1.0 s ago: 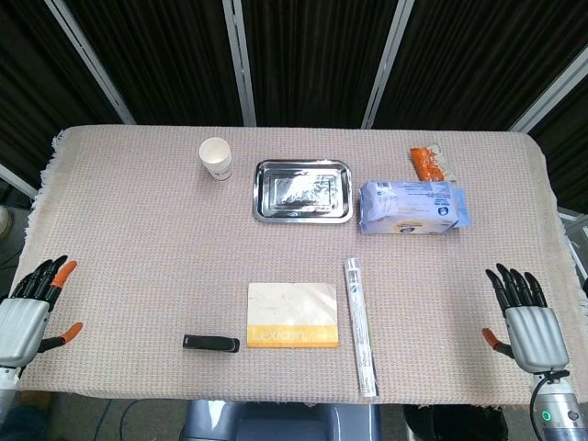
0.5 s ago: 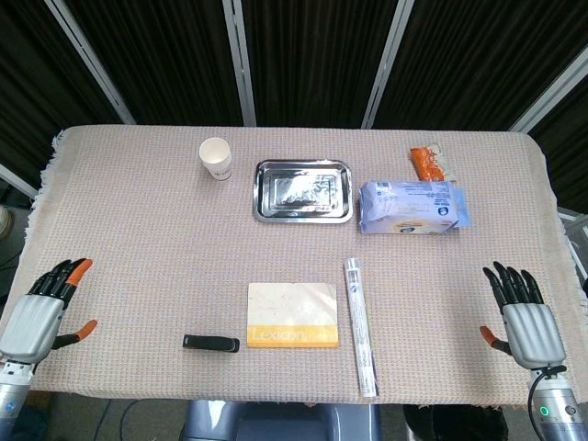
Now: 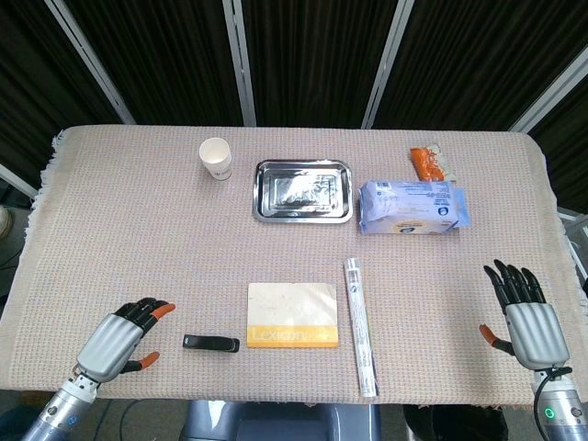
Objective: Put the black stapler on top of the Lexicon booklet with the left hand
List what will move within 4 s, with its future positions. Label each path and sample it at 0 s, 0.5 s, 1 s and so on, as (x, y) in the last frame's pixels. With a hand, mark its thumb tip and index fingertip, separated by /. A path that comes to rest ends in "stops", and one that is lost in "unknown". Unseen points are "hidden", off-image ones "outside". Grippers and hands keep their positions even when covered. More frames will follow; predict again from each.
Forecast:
black stapler: (211, 343) (211, 343) (211, 343) (211, 343) (212, 332) (226, 326) (262, 313) (283, 313) (289, 316)
left robot hand: (157, 354)/(174, 306) (172, 356)/(190, 319) (192, 357)/(208, 329) (202, 349)/(212, 331) (205, 338)/(213, 321) (218, 331)/(225, 314) (255, 318)/(262, 302) (277, 320)/(286, 303) (275, 327)/(298, 289)
right robot hand: (481, 326)/(485, 267) (486, 328)/(491, 268) (485, 332)/(490, 271) (484, 336)/(487, 274) (484, 336)/(487, 276) (483, 337)/(486, 276) (482, 339)/(485, 278) (485, 342)/(487, 281) (484, 343)/(486, 282)

